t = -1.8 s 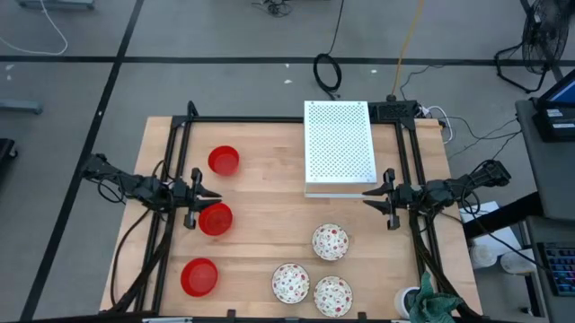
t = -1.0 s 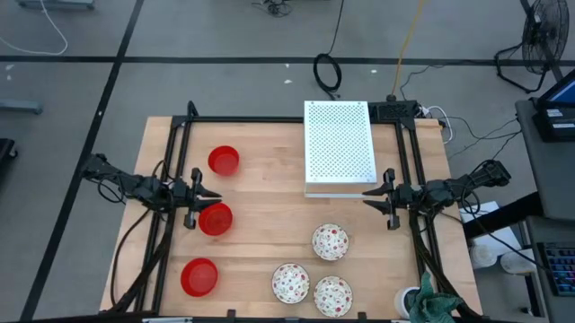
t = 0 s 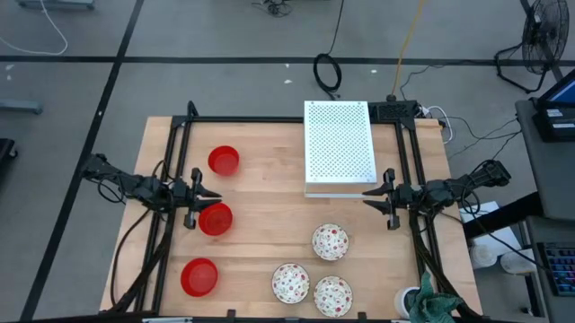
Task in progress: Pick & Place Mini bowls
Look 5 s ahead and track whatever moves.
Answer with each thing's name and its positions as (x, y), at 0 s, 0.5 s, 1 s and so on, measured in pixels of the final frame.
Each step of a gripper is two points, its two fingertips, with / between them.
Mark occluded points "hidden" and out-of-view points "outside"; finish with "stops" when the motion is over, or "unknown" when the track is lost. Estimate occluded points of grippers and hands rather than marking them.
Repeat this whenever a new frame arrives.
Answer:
red mini bowl: (224, 161) (224, 161) (224, 161) (224, 161) (224, 161) (224, 161) (224, 158) (228, 143) (247, 122) (279, 118) (304, 106)
robot's left gripper: (222, 197)/(221, 201) (220, 194)/(219, 198) (210, 158)/(211, 161) (196, 150)/(200, 152) (197, 155)/(205, 158) (205, 159)/(212, 163) (210, 158)/(212, 159) (217, 128)/(217, 128) (235, 109)/(235, 110) (265, 107)/(266, 107) (290, 97)/(290, 97)
robot's right gripper: (361, 202)/(361, 196) (361, 202)/(361, 197) (361, 202)/(361, 197) (361, 202)/(361, 197) (361, 202)/(361, 197) (361, 202)/(361, 196) (361, 202)/(361, 197) (361, 202)/(361, 196) (361, 202)/(361, 197) (363, 200)/(363, 194) (373, 168)/(375, 163)

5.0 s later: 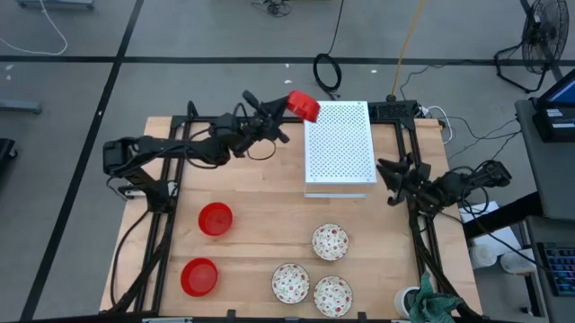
red mini bowl: (304, 106) (302, 102) (301, 103) (303, 108) (305, 113) (306, 114) (309, 126) (317, 110) (350, 104) (354, 116) (356, 116)
robot's left gripper: (290, 97)/(290, 97) (289, 95)/(289, 95) (290, 98)/(290, 98) (291, 104)/(291, 104) (290, 105)/(291, 106) (285, 106)/(290, 111) (254, 79)/(270, 90) (257, 100)/(267, 120) (263, 115)/(267, 137) stops
robot's right gripper: (373, 168)/(375, 163) (364, 149)/(368, 145) (313, 130)/(326, 119) (309, 113)/(322, 104) (317, 108)/(317, 108) (321, 105)/(321, 105) (321, 112)/(321, 112) (330, 93)/(330, 93) (358, 99)/(358, 99) (362, 113)/(362, 113) (365, 112)/(365, 112)

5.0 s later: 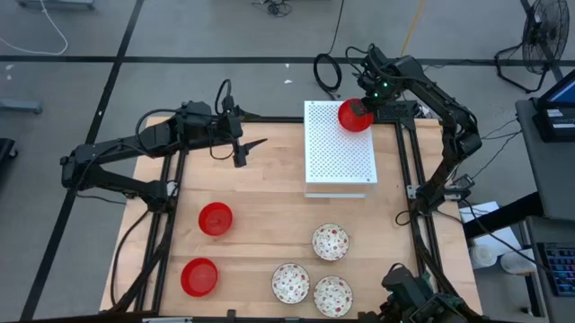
robot's left gripper: (262, 117)/(267, 138) (262, 118)/(266, 139) (262, 119)/(267, 140) (253, 137)/(258, 154) (214, 165)/(227, 175) (203, 191)/(216, 200) (197, 202)/(211, 210) (197, 205)/(210, 213) stops
robot's right gripper: (365, 112)/(365, 112) (363, 105)/(369, 102) (344, 96)/(347, 91) (336, 185)/(332, 175) (330, 217)/(327, 207) (344, 247)/(339, 238) stops

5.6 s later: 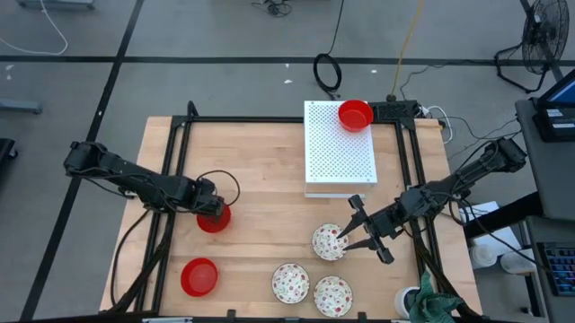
red mini bowl: (214, 216) (221, 215) (228, 214) stops
robot's left gripper: (201, 205)/(206, 208) (212, 206)/(213, 206) (218, 206)/(220, 208) stops

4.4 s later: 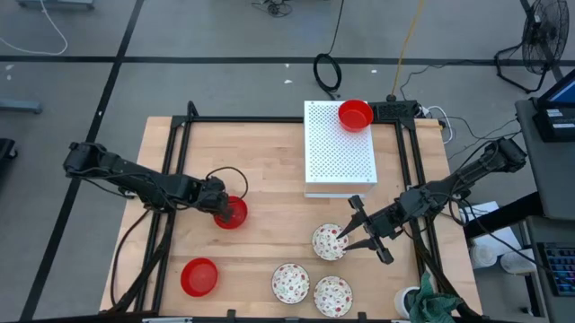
red mini bowl: (230, 213) (230, 213) (230, 213) (230, 213) (230, 213) (230, 213) (234, 209) (254, 198) (265, 178) (278, 173) (283, 173)
robot's left gripper: (219, 205)/(220, 206) (219, 205)/(220, 206) (219, 205)/(220, 206) (219, 205)/(220, 206) (219, 205)/(219, 206) (219, 205)/(219, 206) (221, 201)/(221, 201) (251, 181)/(251, 181) (256, 157)/(256, 157) (272, 162)/(272, 162) (276, 165)/(277, 165)
robot's right gripper: (343, 250)/(338, 240) (343, 250)/(338, 240) (343, 250)/(338, 240) (343, 250)/(338, 240) (343, 250)/(338, 240) (343, 250)/(338, 240) (343, 250)/(338, 240) (325, 232)/(323, 222) (310, 202)/(314, 189) (296, 190)/(305, 172) (294, 182)/(303, 166)

